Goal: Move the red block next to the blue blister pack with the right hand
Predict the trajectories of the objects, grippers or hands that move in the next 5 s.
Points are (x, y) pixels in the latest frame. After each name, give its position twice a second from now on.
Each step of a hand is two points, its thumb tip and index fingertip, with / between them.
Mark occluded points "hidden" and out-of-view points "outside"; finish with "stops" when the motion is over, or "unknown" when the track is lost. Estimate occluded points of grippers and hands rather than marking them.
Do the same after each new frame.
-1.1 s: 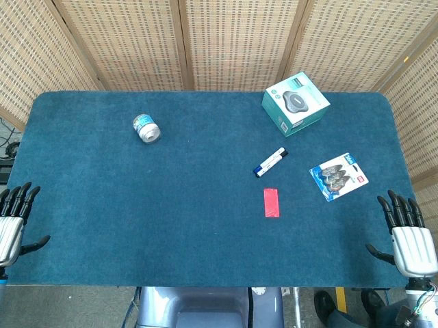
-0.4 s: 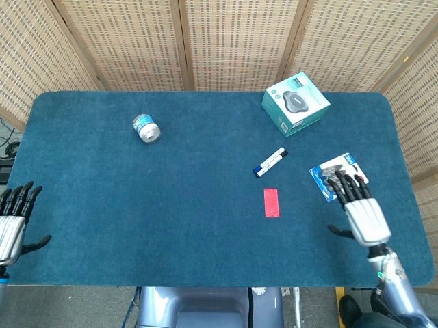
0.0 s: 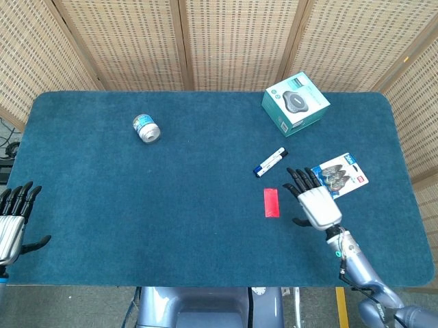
flat red tape-like block: (271, 203) (271, 203) (271, 203) (271, 202) (271, 201) (271, 197) (270, 197) (270, 196) (309, 146) (318, 159) (327, 198)
right robot hand: (294, 220)/(284, 185) (272, 217)/(264, 189) (266, 219)/(258, 194) (266, 216)/(257, 191) (269, 211)/(260, 186) (275, 207)/(266, 181) (273, 204)/(268, 191) (272, 202)/(269, 190) (313, 148)/(310, 130) (323, 150)/(329, 104) (340, 198)/(354, 154)

